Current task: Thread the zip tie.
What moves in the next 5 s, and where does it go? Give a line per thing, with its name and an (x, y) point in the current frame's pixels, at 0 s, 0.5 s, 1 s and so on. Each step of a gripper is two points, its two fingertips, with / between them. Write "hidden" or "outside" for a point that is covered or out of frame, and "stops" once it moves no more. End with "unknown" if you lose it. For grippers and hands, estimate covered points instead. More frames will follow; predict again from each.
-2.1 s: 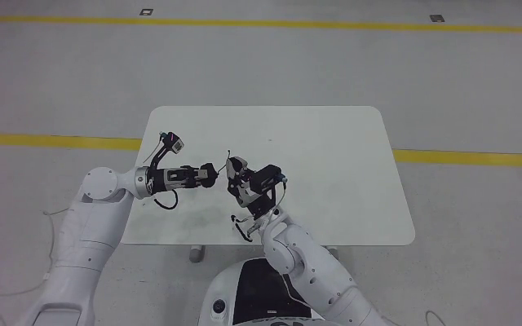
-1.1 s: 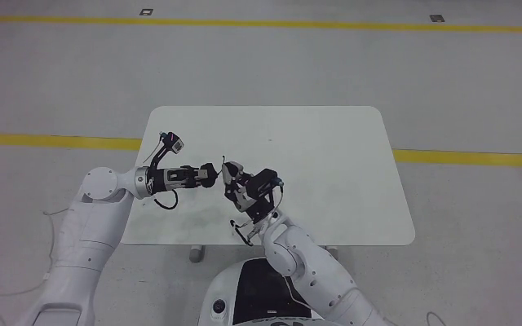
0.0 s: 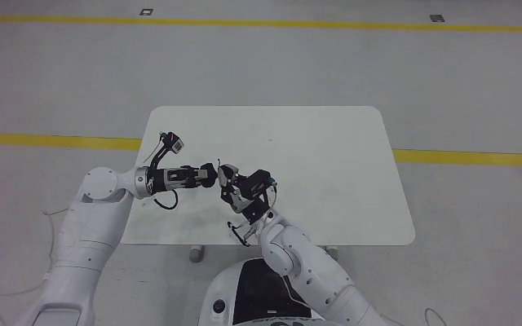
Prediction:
black zip tie: (218, 172) (219, 173) (218, 173) (211, 161) (208, 155) stops
black holder with eyelet: (208, 175) (208, 175) (208, 174) (201, 165) (199, 162) stops
robot's left gripper: (217, 173)/(217, 173) (217, 173)/(217, 173) (217, 173)/(217, 173) (210, 162)/(210, 162) (207, 158)/(207, 158) stops
robot's right gripper: (218, 168)/(218, 168) (220, 168)/(221, 167) (205, 187)/(244, 162) (211, 191)/(255, 157) (206, 192)/(248, 155) (209, 184)/(249, 145) (209, 182)/(246, 144) (213, 167)/(225, 154) (210, 165)/(215, 159) (212, 165)/(218, 157) (215, 161)/(216, 160)

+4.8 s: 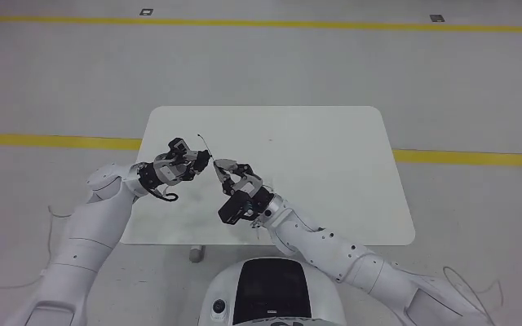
black zip tie: (209, 150) (210, 155) (217, 156) (221, 156) (222, 156) (223, 156) (224, 156) (225, 156) (226, 157) (224, 160) (221, 164)
robot's right gripper: (214, 162)/(217, 159) (220, 159)/(221, 158) (231, 155)/(231, 155) (233, 155)/(233, 155) (234, 155)/(234, 155) (235, 156)/(236, 155) (236, 156)/(237, 156) (237, 156)/(238, 155) (237, 158)/(237, 157) (234, 162)/(234, 162) (234, 163)/(234, 163)

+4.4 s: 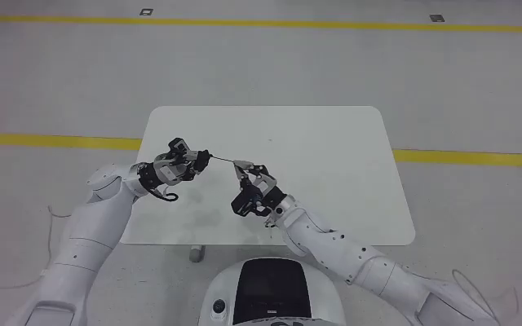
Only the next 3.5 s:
black zip tie: (225, 160) (221, 163) (218, 166) (214, 168) (209, 166) (200, 163) stops
black holder with eyelet: (201, 161) (201, 161) (201, 161) (201, 160) (197, 157) (189, 155) stops
robot's left gripper: (210, 156)/(210, 156) (210, 156)/(210, 156) (210, 156)/(210, 156) (210, 156)/(210, 156) (202, 151)/(201, 150) (197, 150)/(197, 149) stops
robot's right gripper: (234, 161)/(235, 161) (233, 163)/(234, 163) (236, 164)/(237, 163) (232, 184)/(263, 150) (236, 184)/(271, 149) (244, 182)/(282, 148) (256, 174)/(297, 144) (262, 171)/(305, 144)

